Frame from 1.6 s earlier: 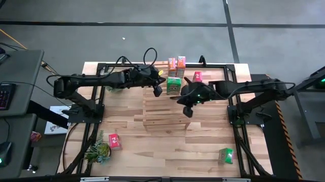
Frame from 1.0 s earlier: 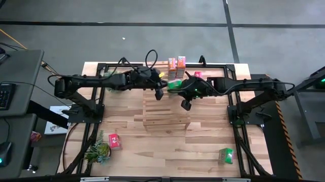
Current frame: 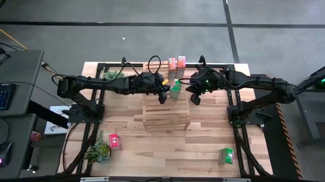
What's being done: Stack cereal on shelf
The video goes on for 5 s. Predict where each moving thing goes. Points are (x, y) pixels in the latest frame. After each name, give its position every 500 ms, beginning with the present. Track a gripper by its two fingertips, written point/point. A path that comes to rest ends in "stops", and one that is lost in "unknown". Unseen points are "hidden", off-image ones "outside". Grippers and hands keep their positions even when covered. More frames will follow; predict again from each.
green cereal box: (175, 90) (177, 89) (179, 87) (180, 87) (180, 87) stops
robot's left gripper: (171, 88)/(171, 88) (173, 90)/(173, 90) (175, 89)/(175, 89) (176, 87)/(176, 87) (176, 86)/(176, 86) (176, 85)/(176, 85) (165, 82)/(165, 82) (142, 75)/(142, 75) (136, 75)/(136, 75) stops
robot's right gripper: (186, 89)/(186, 89) (181, 93)/(181, 93) (183, 89)/(183, 89) (184, 87)/(184, 87) (184, 86)/(184, 86) (185, 86)/(185, 86) (189, 87)/(189, 87) (208, 83)/(208, 83) (214, 90)/(214, 90) (225, 118)/(233, 116) (229, 142)/(240, 142)

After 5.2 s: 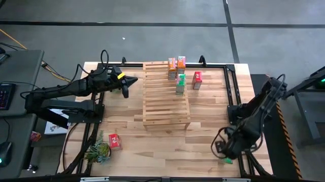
green cereal box: (226, 156) hidden hidden hidden hidden (210, 153) (187, 133) (172, 109) (170, 95) hidden hidden
robot's right gripper: (227, 152)/(238, 151) (225, 157)/(236, 156) (225, 156)/(237, 154) (223, 157)/(235, 156) (223, 156)/(233, 155) (222, 155)/(227, 154) (190, 141)/(193, 138) (171, 105)/(174, 102) (174, 98)/(178, 95) (173, 96)/(177, 93) (172, 96)/(176, 94)

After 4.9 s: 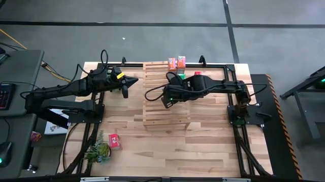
robot's left gripper: (138, 79)/(138, 79) (138, 79)/(138, 79) (138, 79)/(138, 79) (138, 79)/(138, 79) (138, 79)/(138, 79) (140, 79)/(140, 79) (157, 87)/(157, 87) (164, 83)/(164, 83) (165, 81)/(165, 81) (162, 85)/(162, 85) (165, 88)/(165, 88)
robot's right gripper: (172, 96)/(176, 93) (171, 96)/(176, 93) (170, 93)/(177, 90) (169, 86)/(176, 83) (169, 83)/(176, 80) (186, 86)/(187, 85) (196, 92)/(196, 92) (188, 82)/(188, 82) (185, 82)/(185, 82) (185, 85)/(185, 85) (185, 88)/(185, 88)

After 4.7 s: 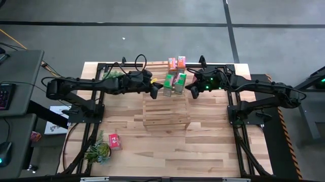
red cereal box: (197, 80) (197, 80) (197, 80) (197, 80) (197, 80) (197, 80) (197, 80) (197, 80) (201, 80) (204, 83) (198, 100)
robot's left gripper: (163, 85)/(163, 85) (165, 86)/(165, 86) (164, 82)/(164, 82) (164, 81)/(164, 81) (164, 80)/(164, 80) (152, 70)/(152, 70) (144, 63)/(144, 63) (144, 62)/(144, 62) (143, 59)/(143, 59) stops
robot's right gripper: (185, 87)/(185, 87) (183, 88)/(183, 88) (185, 89)/(185, 89) (184, 81)/(184, 81) (183, 82)/(183, 82) (199, 79)/(199, 79) (201, 73)/(208, 73) (194, 73)/(204, 73) (195, 75)/(203, 75) (208, 74)/(211, 74) (204, 92)/(205, 90)

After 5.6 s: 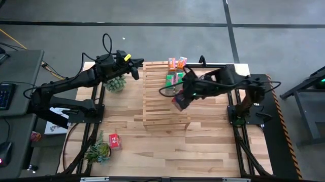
robot's left gripper: (143, 59)/(143, 59) (145, 61)/(145, 61) (145, 62)/(145, 62) (145, 62)/(145, 62) (145, 62)/(145, 62) (139, 68)/(139, 69) (143, 82)/(138, 89) (127, 124)/(123, 136) (117, 140)/(107, 147) (116, 136)/(106, 140) (121, 139)/(111, 143)
robot's right gripper: (182, 94)/(185, 91) (181, 96)/(184, 94) (182, 93)/(185, 92) (181, 93)/(186, 92) (178, 88)/(186, 85) (185, 76)/(192, 72) (218, 82)/(225, 80) (219, 85)/(225, 84) (218, 84)/(224, 82) stops

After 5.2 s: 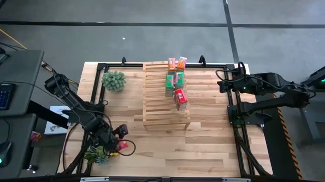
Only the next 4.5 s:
red cereal box: (120, 144) (124, 143) (125, 143) (125, 143) (125, 143) (132, 134) (134, 128) stops
robot's left gripper: (122, 137)/(113, 141) (123, 136)/(114, 141) (121, 146)/(118, 150) (119, 146)/(119, 146) (114, 147)/(114, 147) (120, 135)/(120, 135) (126, 128)/(126, 128) (130, 128)/(130, 128) (122, 125)/(122, 125) (124, 126)/(124, 126)

